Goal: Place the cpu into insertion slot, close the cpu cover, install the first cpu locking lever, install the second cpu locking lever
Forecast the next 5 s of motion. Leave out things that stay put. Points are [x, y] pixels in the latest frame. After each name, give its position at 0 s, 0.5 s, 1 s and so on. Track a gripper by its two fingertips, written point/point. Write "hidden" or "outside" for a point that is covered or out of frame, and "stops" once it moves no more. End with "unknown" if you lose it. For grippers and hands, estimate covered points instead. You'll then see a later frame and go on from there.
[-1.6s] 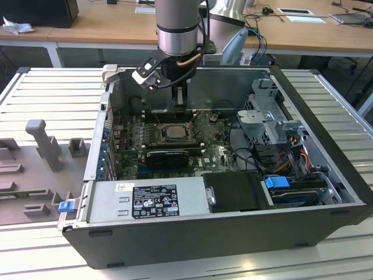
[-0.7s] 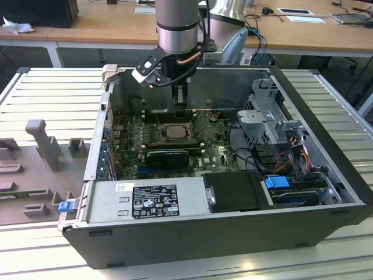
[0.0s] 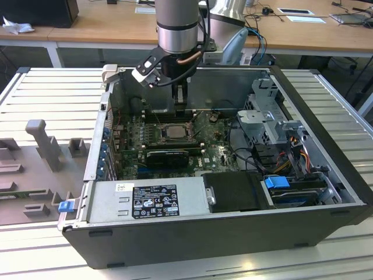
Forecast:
gripper: [180, 117]/[180, 117] [181, 117]/[181, 116] [181, 116]/[181, 116] [181, 115]/[181, 115] [183, 115]/[183, 115] [188, 115]/[188, 115] [192, 115]/[192, 115] [196, 116]/[196, 115] [205, 115]/[205, 115] [214, 117]/[214, 117] [211, 120]/[211, 119]

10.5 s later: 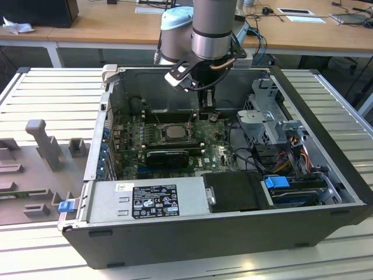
metal cpu socket cover: [189, 123] [189, 123] [189, 123] [188, 123] [188, 123] [188, 123] [184, 125] [180, 128] [176, 131] stops
gripper: [203, 120]/[203, 120] [202, 120]/[202, 120] [201, 120]/[201, 120] [199, 120]/[199, 120] [198, 120]/[198, 120] [198, 120]/[198, 120] [197, 120]/[197, 120] [196, 120]/[196, 120] stops

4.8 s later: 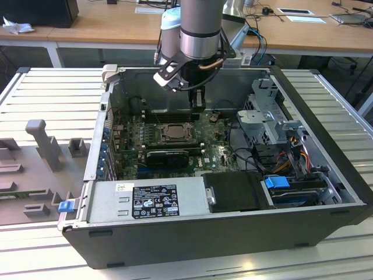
gripper: [195, 120]/[195, 120] [194, 120]/[194, 120] [193, 120]/[193, 120] [192, 120]/[192, 120] [192, 120]/[192, 120] [191, 120]/[191, 120] [188, 120]/[188, 120] [184, 122]/[184, 121] [183, 125]/[183, 124] [182, 125]/[182, 125] [178, 125]/[178, 125]

